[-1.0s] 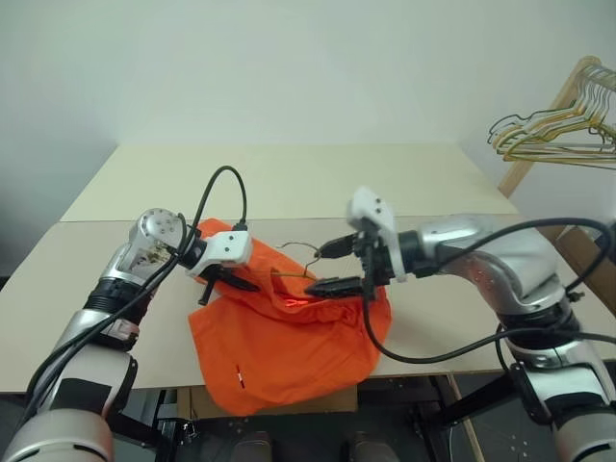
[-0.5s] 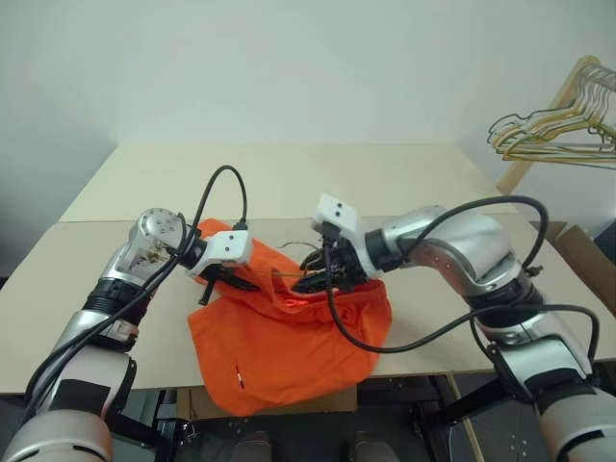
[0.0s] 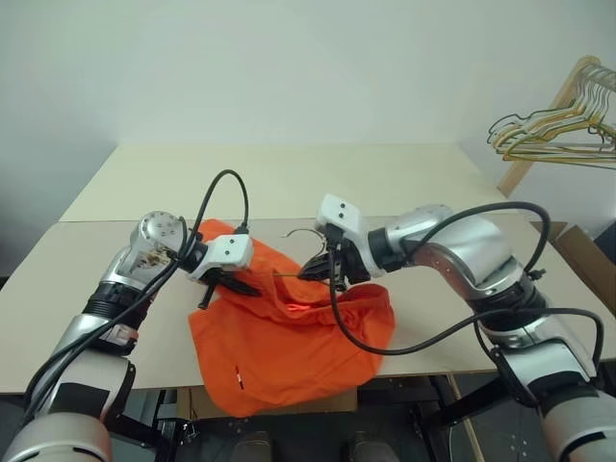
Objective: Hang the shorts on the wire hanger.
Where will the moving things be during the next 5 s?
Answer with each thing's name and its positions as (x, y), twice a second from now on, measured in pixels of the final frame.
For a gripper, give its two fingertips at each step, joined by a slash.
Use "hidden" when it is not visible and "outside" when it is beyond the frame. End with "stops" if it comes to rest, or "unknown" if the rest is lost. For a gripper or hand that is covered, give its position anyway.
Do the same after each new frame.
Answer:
orange shorts: (288, 326) (288, 329) (293, 328) (299, 326) (304, 325) (308, 325) (320, 320) stops
wire hanger: (310, 280) (312, 291) (320, 289) (328, 288) (335, 288) (341, 287) (352, 269) (348, 253) (346, 253) stops
left gripper: (260, 292)/(260, 295) (249, 261)/(242, 299) (243, 268)/(237, 295) (237, 276)/(233, 290) (232, 282)/(230, 285) (223, 280)/(228, 295) (231, 265)/(226, 301) (268, 240)/(262, 284) (273, 246)/(273, 278) (276, 259)/(275, 270) (276, 264)/(276, 268)
right gripper: (297, 273)/(297, 277) (303, 286)/(303, 290) (313, 283)/(313, 287) (322, 281)/(322, 285) (331, 281)/(331, 284) (336, 278)/(336, 281) (342, 260)/(342, 263) (339, 244)/(339, 247) (341, 240)/(340, 249) (346, 237)/(343, 258) (401, 208)/(388, 246)

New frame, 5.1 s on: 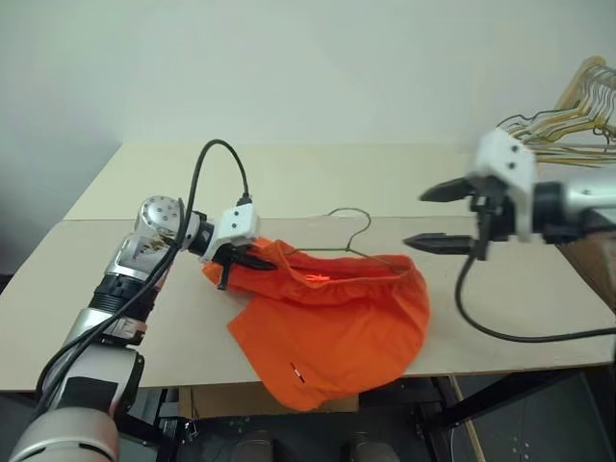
orange shorts: (324, 319) (323, 317) (319, 317) (340, 310) (362, 304) (437, 278) (506, 268) (539, 269) (551, 284) (554, 289) (553, 291)
wire hanger: (344, 256) (342, 248) (338, 248) (377, 241) (416, 234) (526, 219) hidden hidden hidden hidden hidden
left gripper: (276, 265)/(276, 269) (274, 262)/(273, 265) (271, 263)/(270, 267) (274, 210)/(281, 234) (276, 157)/(292, 202) (329, 134)/(354, 178) (339, 127)/(366, 169) (339, 126)/(366, 169) (340, 129)/(367, 172) (340, 133)/(367, 177) (338, 136)/(364, 181)
right gripper: (419, 198)/(402, 241) (418, 253)/(403, 286) (393, 281)/(391, 286) (419, 289)/(417, 294) (446, 297)/(444, 301) (513, 278)/(511, 283) outside outside outside outside outside

